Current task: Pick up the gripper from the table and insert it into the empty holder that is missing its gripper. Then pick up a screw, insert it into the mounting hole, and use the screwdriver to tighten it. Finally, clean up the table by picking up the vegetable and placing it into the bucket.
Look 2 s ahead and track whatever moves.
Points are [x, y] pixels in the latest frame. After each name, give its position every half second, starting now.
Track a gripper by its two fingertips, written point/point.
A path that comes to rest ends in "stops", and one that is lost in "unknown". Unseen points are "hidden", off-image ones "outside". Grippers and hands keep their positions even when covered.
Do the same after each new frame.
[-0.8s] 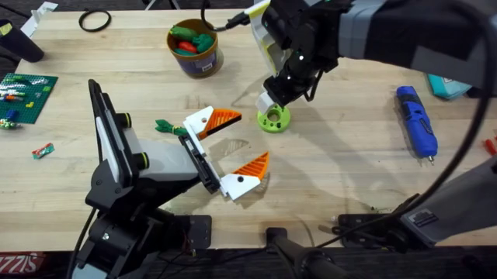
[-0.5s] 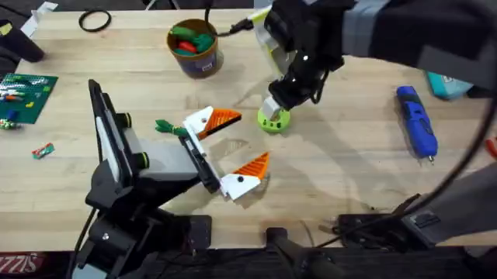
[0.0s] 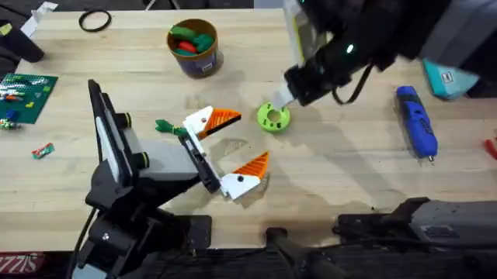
right gripper: [274, 107]/[284, 93] [271, 119]/[282, 101] [268, 130]/[279, 110] [269, 131]/[277, 116] [272, 128]/[276, 119]

